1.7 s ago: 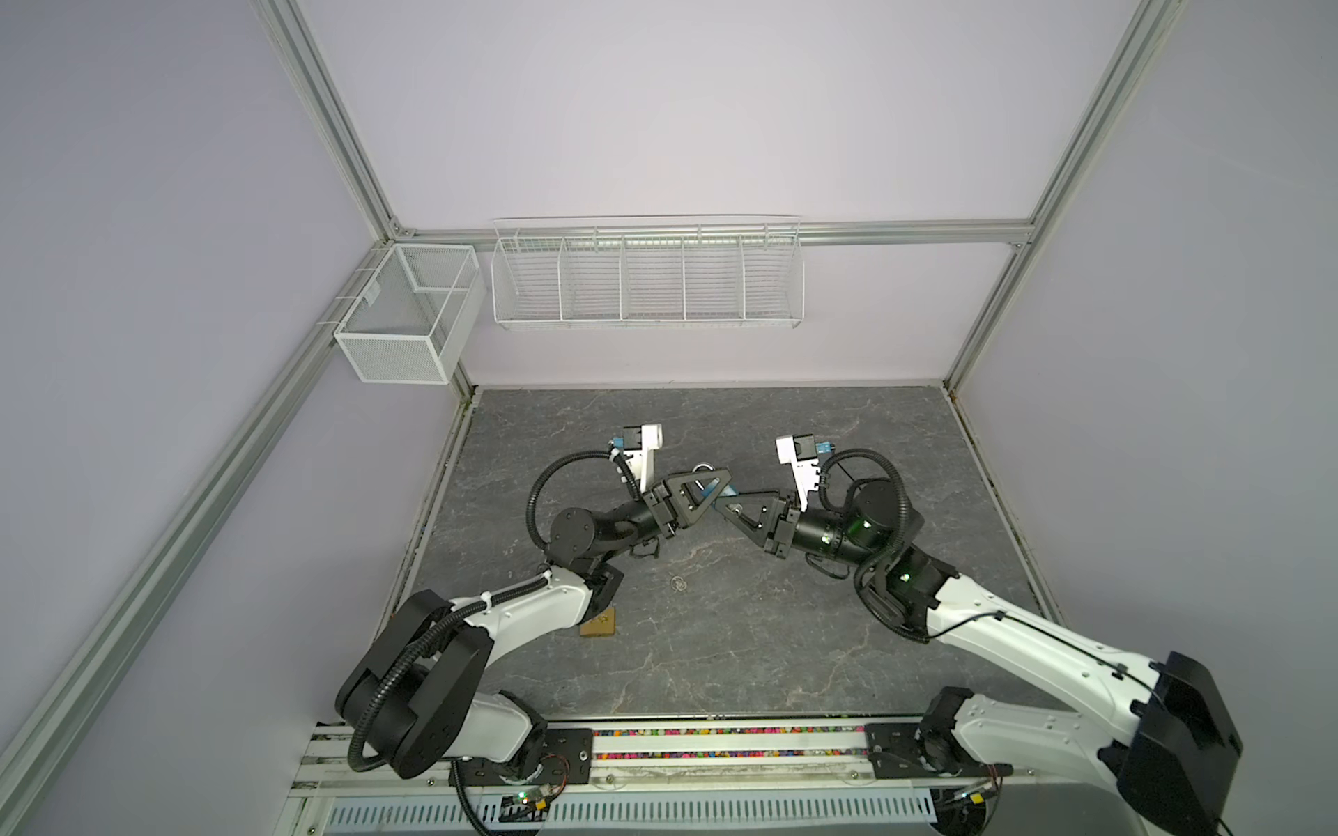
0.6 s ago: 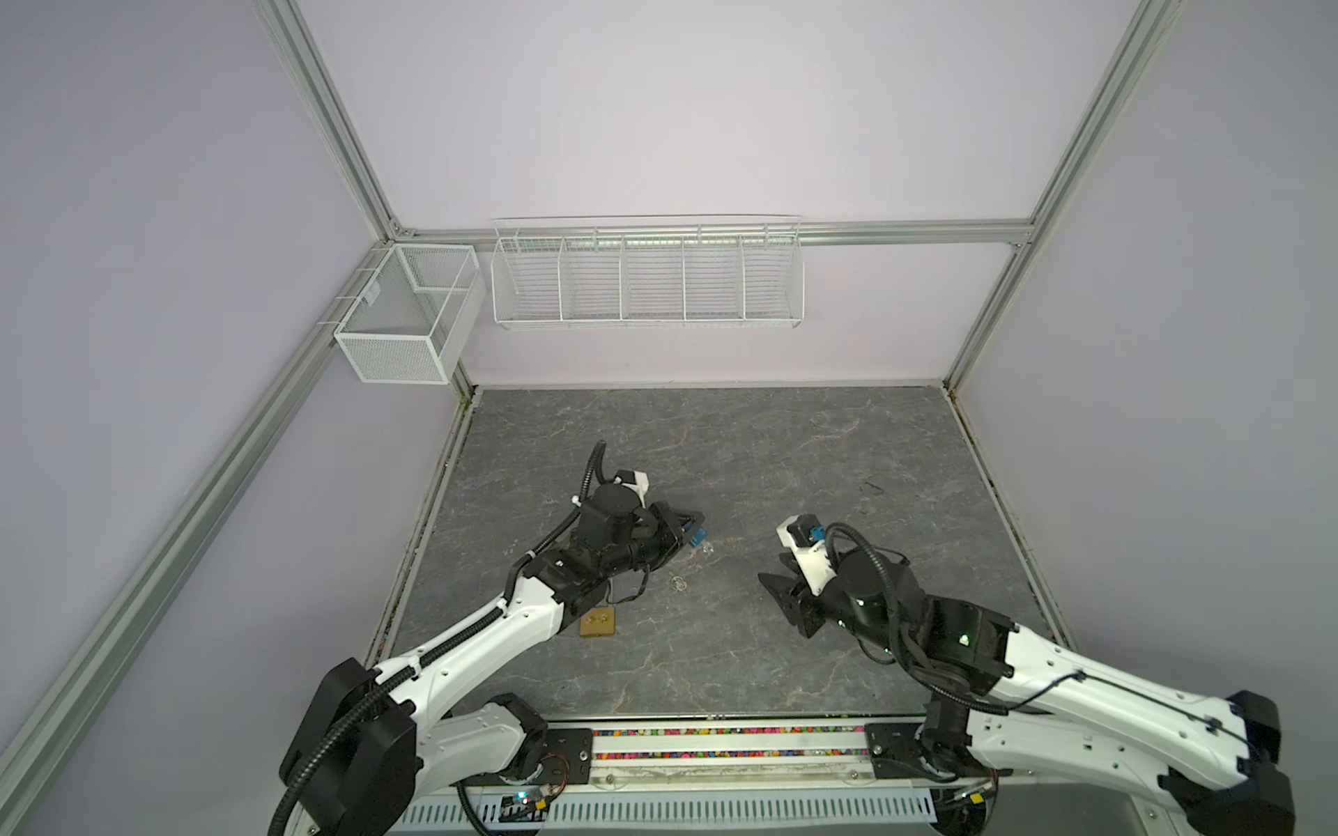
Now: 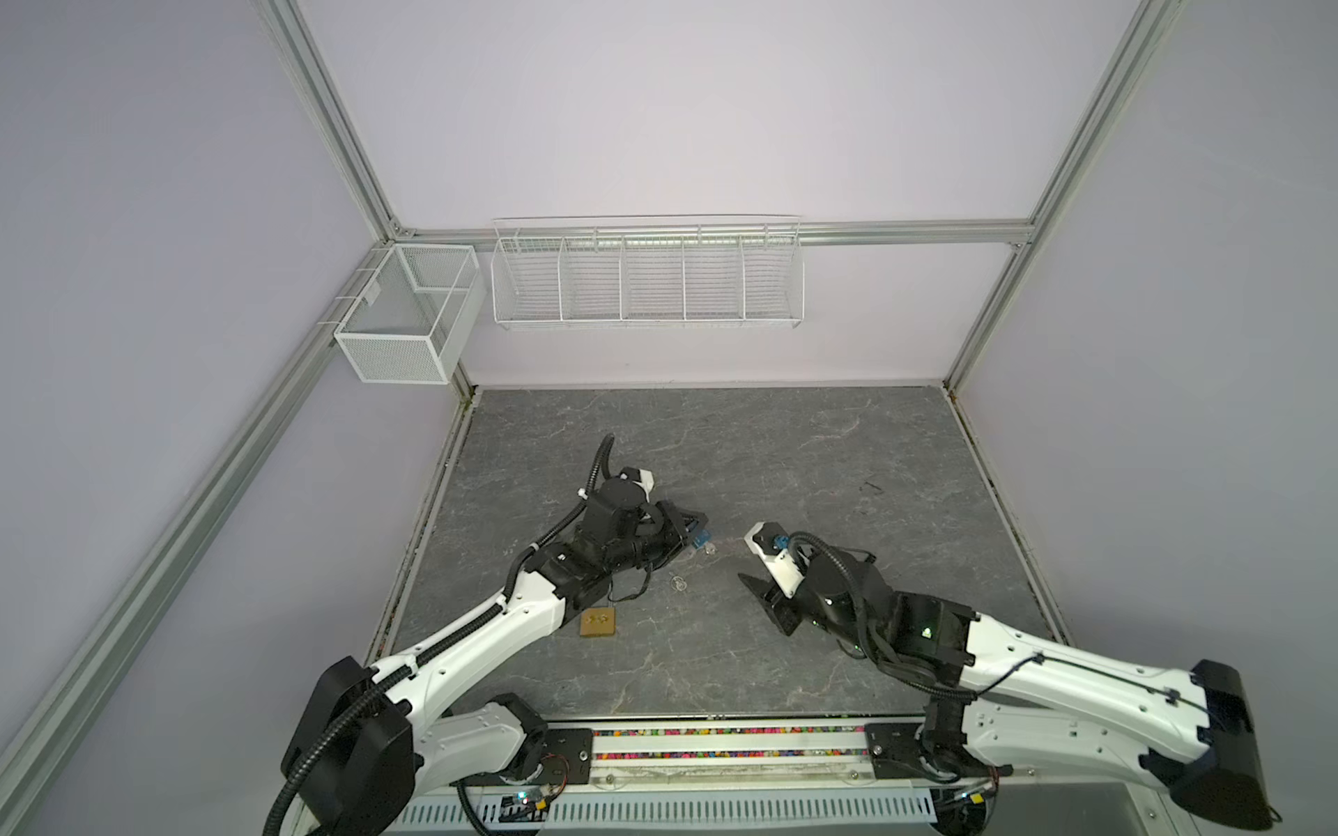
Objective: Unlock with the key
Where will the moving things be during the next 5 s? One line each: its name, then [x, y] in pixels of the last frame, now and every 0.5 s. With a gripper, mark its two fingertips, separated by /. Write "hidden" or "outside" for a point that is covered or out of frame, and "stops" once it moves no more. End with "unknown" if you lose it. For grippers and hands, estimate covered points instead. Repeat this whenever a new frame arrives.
blue padlock: [694, 529] [696, 520] [693, 517] [690, 516] [688, 516] [683, 519] [684, 519] [689, 517] [692, 513] [702, 507] [713, 498]
silver key with ring: [709, 548] [712, 539] hidden hidden hidden [700, 543] [702, 542] [704, 540] [706, 538] [717, 532] [728, 525]
robot's right gripper: [741, 575]/[759, 555] [729, 569]/[744, 550] [712, 556]/[724, 541] [708, 542]/[716, 532] [708, 542]/[711, 538] [729, 558]/[752, 535] [707, 546]/[716, 532] [703, 539]/[707, 530] [703, 530]/[704, 529] [709, 523]/[710, 521] [724, 514]/[726, 512]

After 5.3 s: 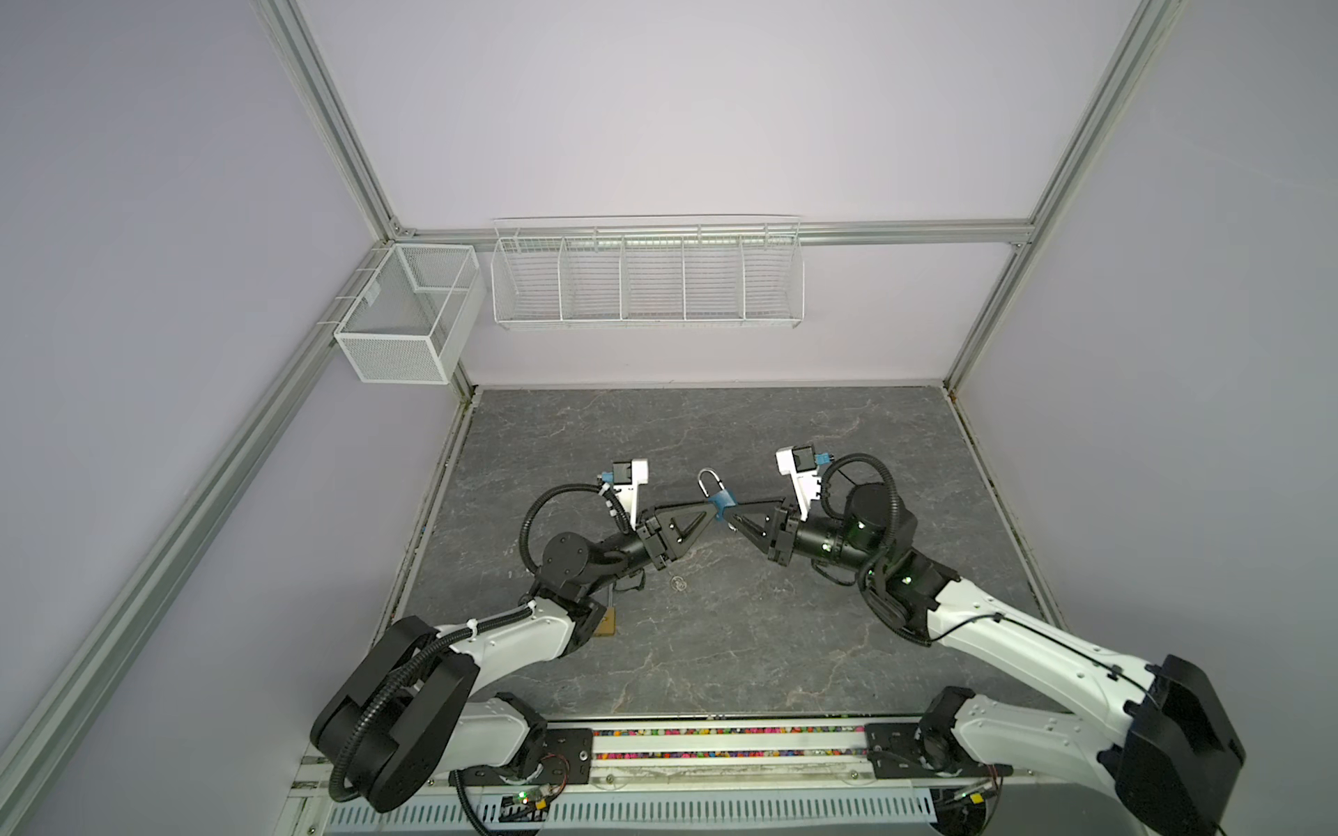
blue padlock: [717, 493] [722, 487] [724, 487] [732, 512] [740, 535] [744, 538] [746, 536] [742, 529] [736, 527] [754, 534] [759, 538]
silver key with ring: [732, 522] [737, 516] [739, 515] [740, 540] [742, 564] [746, 563] [748, 559] [745, 552] [734, 554] [753, 564] [758, 567]
robot's left gripper: [714, 507]/[715, 511] [726, 506]/[726, 508] [724, 506]/[724, 506] [723, 522]/[725, 522] [730, 550]/[731, 551] [734, 552]/[735, 553] [736, 546]/[737, 546] [733, 540]/[734, 541] [726, 540]/[728, 540] [739, 547]/[739, 548] [747, 556]/[747, 557]
robot's right gripper: [725, 510]/[726, 509] [731, 504]/[732, 502] [731, 504]/[733, 502] [756, 530]/[790, 513] [745, 520]/[762, 511] [737, 520]/[746, 515] [736, 508]/[740, 506] [734, 505]/[740, 503] [753, 518]/[785, 508] [764, 522]/[775, 515] [762, 517]/[771, 510]

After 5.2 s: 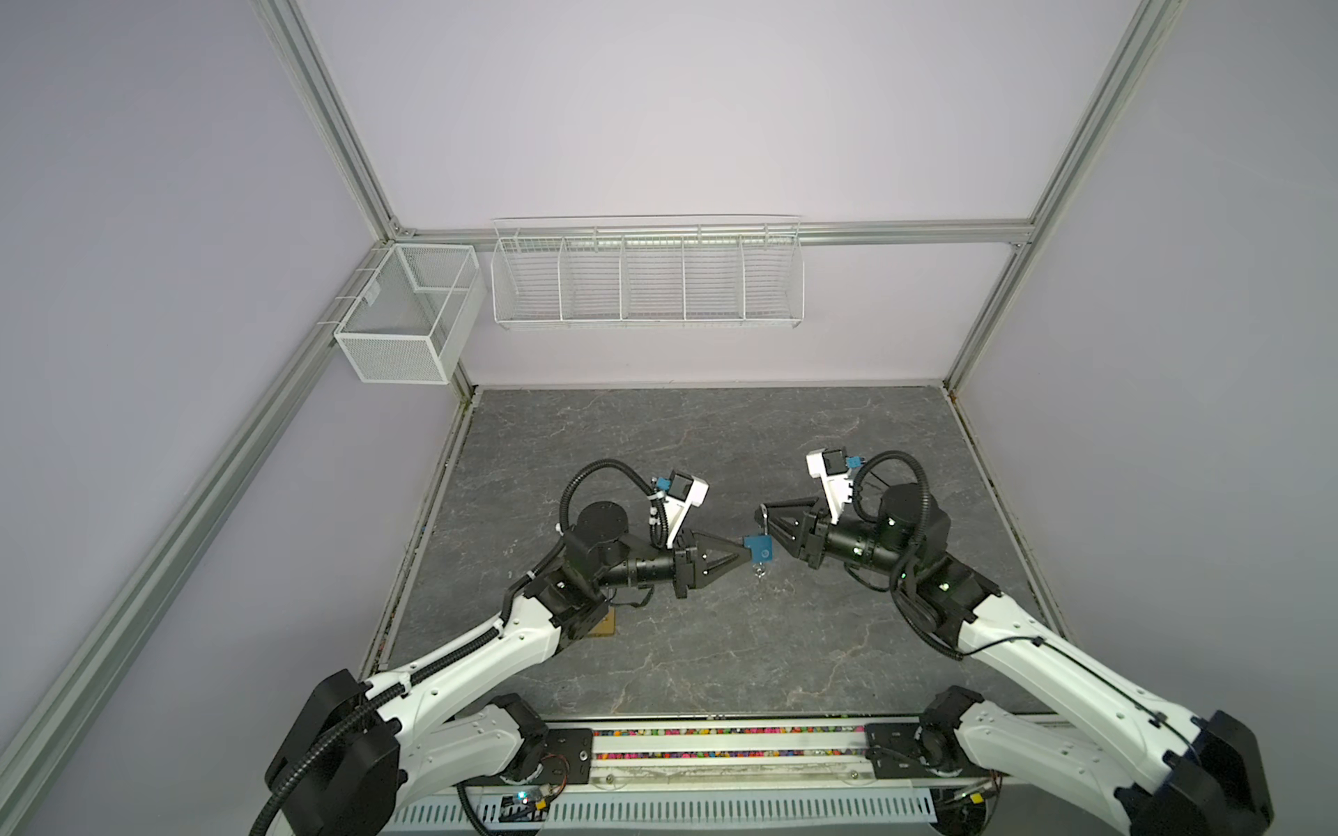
blue padlock: [761, 539] [759, 534] [756, 526] [744, 520] [740, 520] [743, 521] [741, 517] [738, 510] [739, 509] [742, 506] [742, 494]
silver key with ring: [759, 568] [755, 562] [753, 553] [743, 547] [744, 550] [745, 551] [743, 546] [741, 540] [738, 539] [738, 535] [738, 521]
robot's left gripper: [747, 553]/[747, 554] [743, 545]/[744, 545] [735, 525]/[736, 525] [710, 532]/[724, 540] [735, 516]/[737, 527] [733, 527]/[730, 543] [739, 516]/[735, 535] [750, 514]/[744, 534] [744, 512]/[740, 526] [739, 507]/[737, 516] [739, 509]/[740, 511]
robot's right gripper: [755, 514]/[760, 509] [762, 512]/[763, 511] [765, 512]/[766, 511] [745, 504]/[745, 503] [734, 501]/[734, 500] [739, 499]/[740, 499] [735, 498]/[736, 497] [731, 495]/[731, 494] [736, 488]/[736, 487] [744, 484]/[744, 483] [746, 479]/[747, 478]

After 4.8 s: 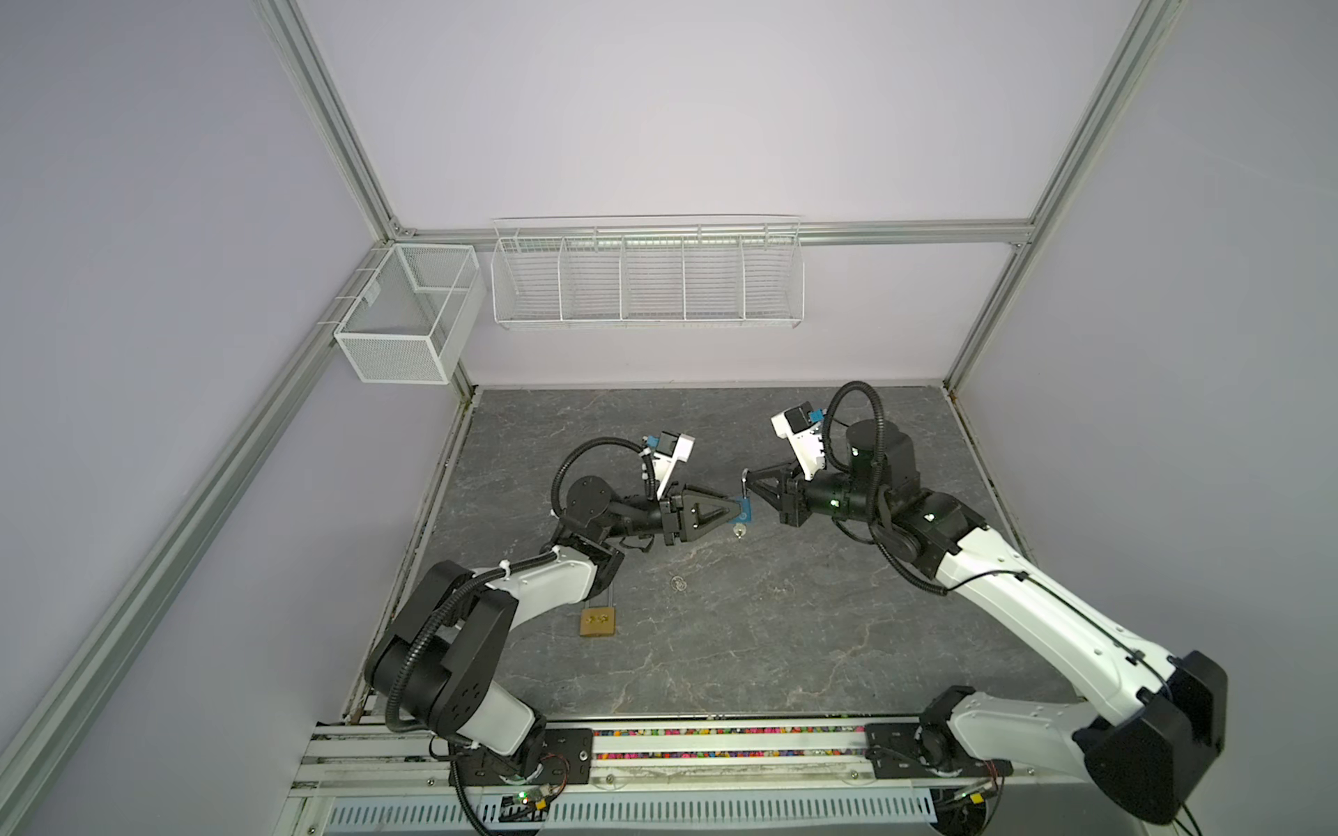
blue padlock: [744, 502] [740, 485] [736, 479] [731, 475] [720, 468] stops
silver key with ring: [740, 529] [736, 512] [736, 497] [733, 494] [719, 487] stops
robot's left gripper: [740, 506]/[740, 512] [731, 493]/[733, 494] [732, 484]/[735, 484] [730, 482]/[733, 481] [722, 475]/[725, 474] [703, 471]/[723, 467] [627, 475]/[673, 473] [569, 574]/[611, 559] [589, 582]/[629, 559] stops
robot's right gripper: [745, 479]/[746, 479] [746, 466]/[747, 466] [747, 464]/[747, 464] [743, 465]/[744, 465] [761, 472]/[788, 471] [803, 491]/[842, 493] [823, 545]/[858, 543] [764, 594]/[802, 582] [679, 568]/[695, 557] [673, 586]/[680, 579] [673, 585]/[679, 579]

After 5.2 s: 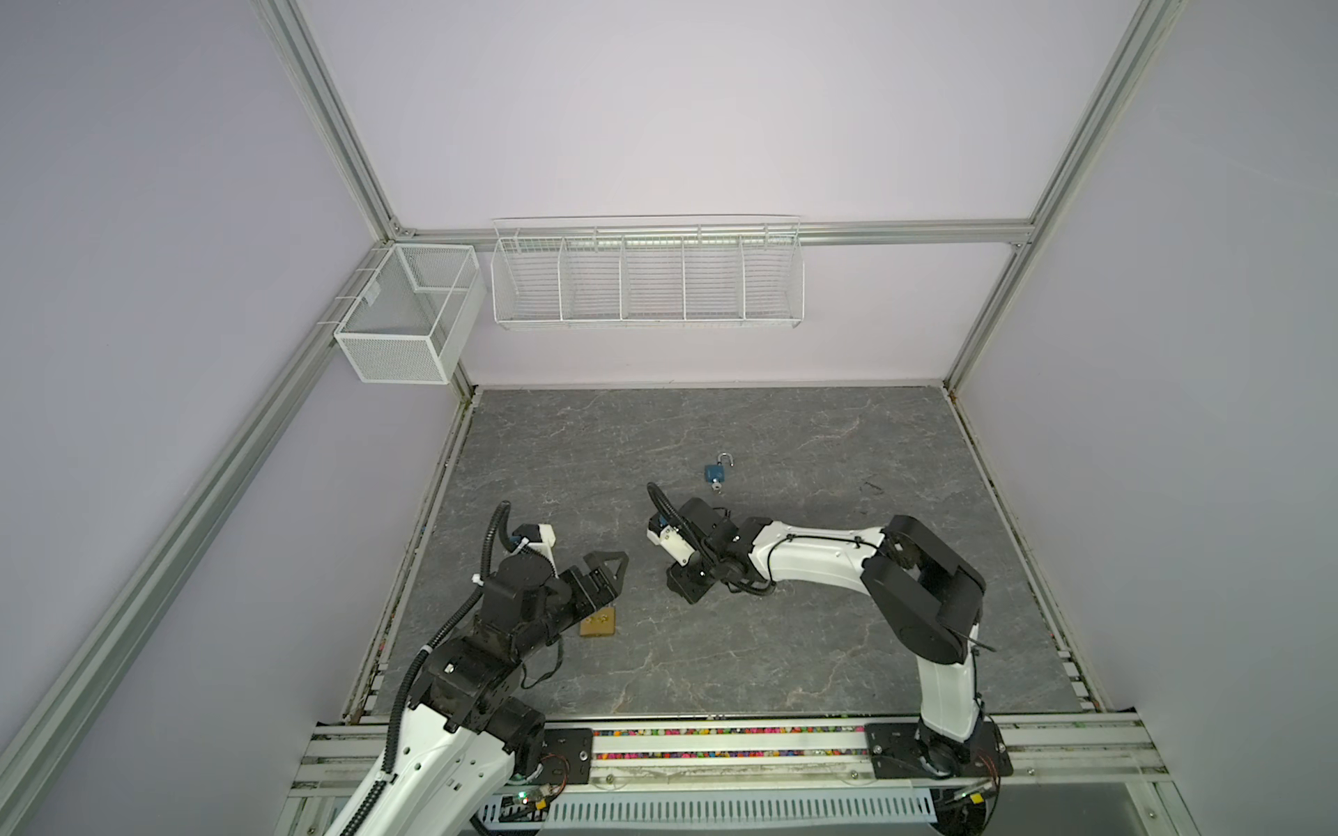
robot's left gripper: [585, 584]/[623, 558] [584, 583]/[622, 558] [584, 585]/[621, 559] [584, 585]/[621, 558] [609, 582]/[640, 554] [666, 561]/[673, 524] [707, 557]/[705, 525] [731, 546]/[725, 516] [739, 545]/[730, 516] [751, 536]/[741, 509] [756, 539]/[746, 511]
robot's right gripper: [670, 586]/[680, 577] [677, 576]/[685, 568] [685, 576]/[692, 570] [684, 576]/[685, 576] [692, 556]/[692, 556] [720, 545]/[721, 544] [736, 534]/[737, 533] [740, 525]/[741, 525] [752, 523]/[753, 523] stops

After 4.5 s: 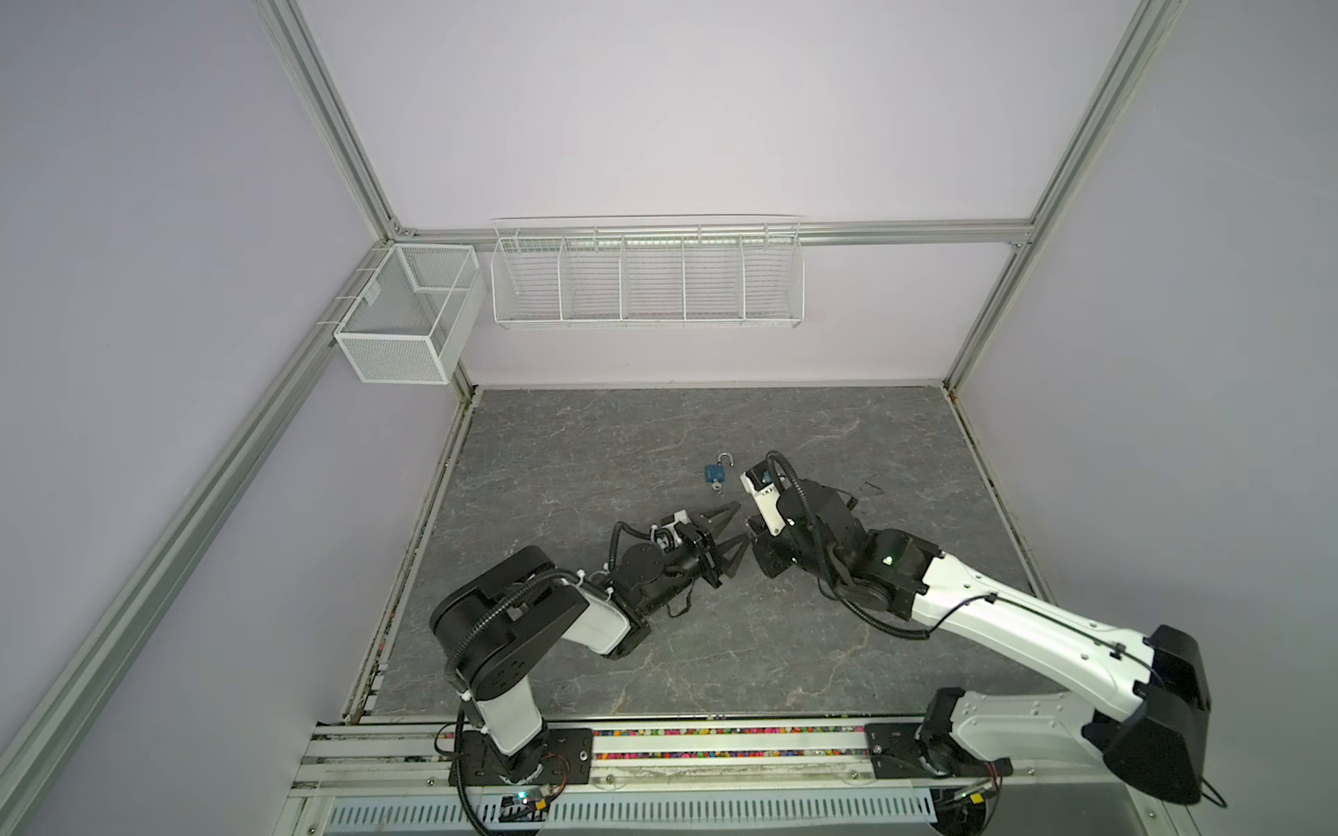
robot's left gripper: [751, 536]/[741, 509] [756, 539]/[746, 511] [754, 532]/[746, 512] [751, 525]/[749, 520] [750, 519]/[750, 518] [732, 457]/[732, 457] [709, 516]/[710, 516] [700, 525]/[701, 525] [711, 518]/[711, 518] [707, 512]/[708, 512] [689, 519]/[696, 515]
robot's right gripper: [751, 522]/[752, 521] [750, 517]/[751, 516] [749, 525]/[750, 525] [755, 524]/[756, 523] [763, 529]/[765, 528] [785, 550]/[821, 531] [760, 536]/[785, 516] [712, 553]/[733, 530] [699, 540]/[717, 523] [702, 530]/[709, 523] [695, 535]/[698, 532]

